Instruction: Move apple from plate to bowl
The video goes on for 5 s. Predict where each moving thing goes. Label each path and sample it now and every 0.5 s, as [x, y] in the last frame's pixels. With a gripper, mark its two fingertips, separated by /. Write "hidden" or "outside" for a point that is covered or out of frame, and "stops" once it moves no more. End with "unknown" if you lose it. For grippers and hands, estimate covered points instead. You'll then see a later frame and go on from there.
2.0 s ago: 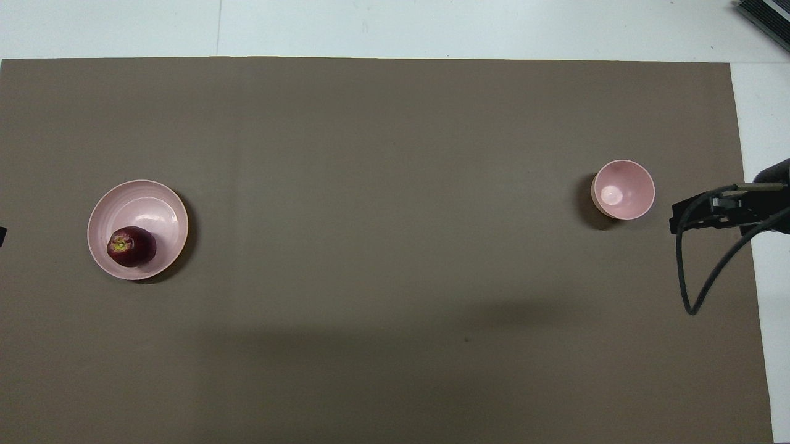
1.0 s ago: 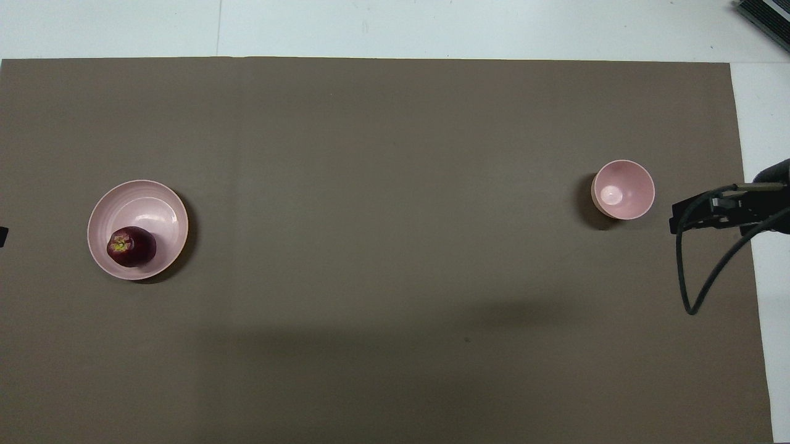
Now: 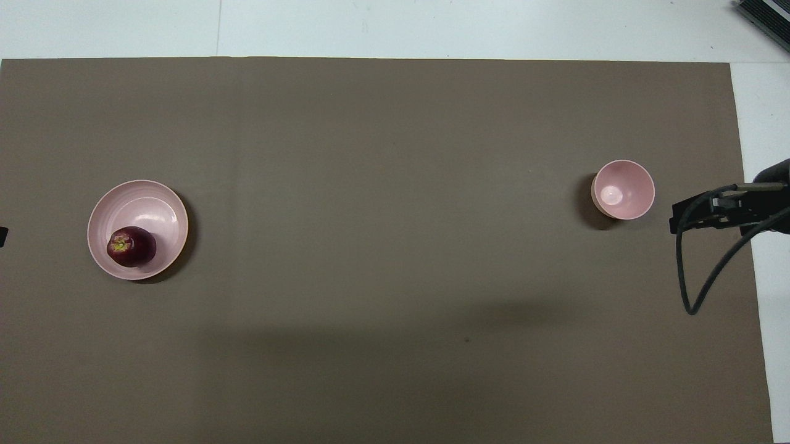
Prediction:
dark red apple: [131, 247] [131, 247] [131, 247] [131, 247] [131, 247] [131, 247] [131, 247] [131, 246] [129, 238] [173, 234] [254, 234]
robot's left gripper: outside outside [1, 237]/outside [23, 230]/outside [74, 229]/[15, 216] [115, 247]/[65, 235] [140, 244]/[94, 234] [144, 246]/[110, 238] [139, 236]/[106, 229] [179, 232]/[147, 227] [267, 229]/[240, 231]
robot's right gripper: [739, 229]/[673, 226] [739, 229]/[673, 226] [739, 229]/[673, 226] [740, 229]/[674, 226] [752, 225]/[686, 221] [708, 239]/[649, 230] [625, 248]/[579, 222] [549, 255]/[516, 215] [504, 246]/[485, 198] [455, 236]/[446, 184] [409, 223]/[413, 172]

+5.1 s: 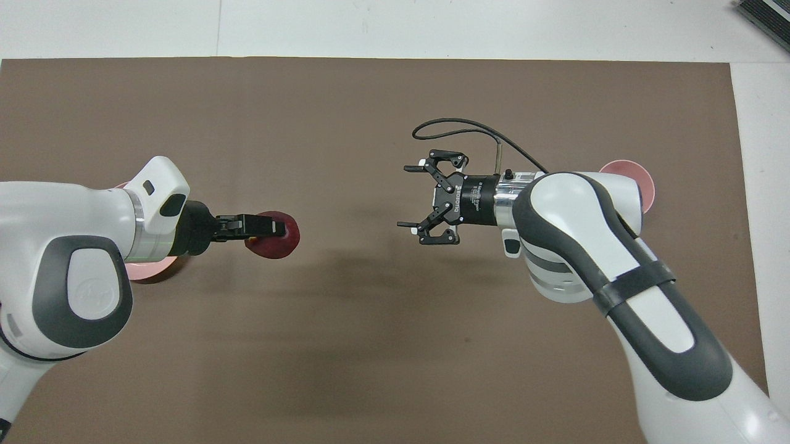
dark red apple: [272, 234] [317, 224] [335, 206] [353, 195] [365, 206] [365, 206] [365, 202] [365, 202] [399, 197] [476, 182] [540, 176]
robot's left gripper: [280, 227]/[254, 230] [321, 213]/[300, 222] [338, 192]/[317, 204] [356, 183]/[335, 195] [368, 192]/[347, 205] [368, 191]/[346, 204] [371, 192]/[341, 210] [323, 201]/[287, 211] [229, 219]/[184, 217] [165, 198]/[109, 189] [71, 203]/outside
robot's right gripper: [399, 223]/[404, 172] [370, 233]/[375, 183] [357, 235]/[362, 184] [357, 232]/[363, 181] [355, 228]/[361, 176] [352, 225]/[356, 181] [352, 222]/[356, 178] [353, 222]/[357, 179] [389, 218]/[387, 177] [481, 195]/[471, 159] [547, 186]/[526, 157]

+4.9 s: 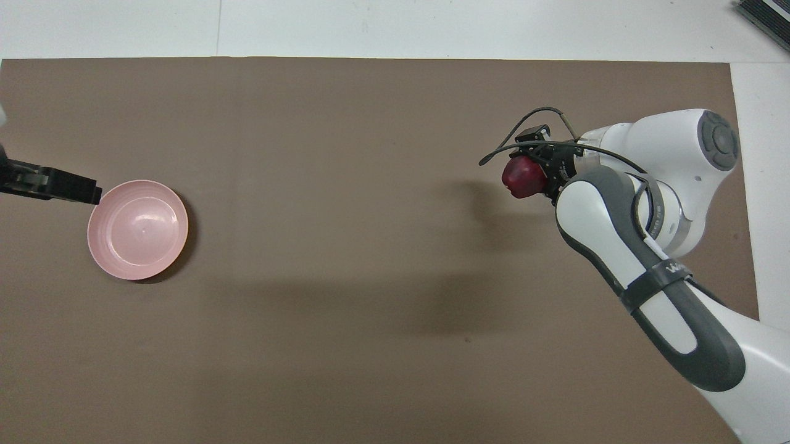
dark red apple: [525, 176] [593, 176] [645, 190] [623, 194] stops
robot's left gripper: [90, 196]/[21, 187] [46, 217]/outside [35, 217]/outside [32, 220]/outside [31, 229]/outside stops
robot's right gripper: [532, 187]/[513, 156] [603, 182]/[577, 157] [656, 198]/[629, 173] [632, 203]/[607, 179] [658, 193]/[619, 167] [698, 196]/[647, 184] [752, 233]/[688, 225] [757, 238]/[691, 233] [754, 230]/[687, 226] [754, 225]/[688, 221] [757, 210]/[691, 206]

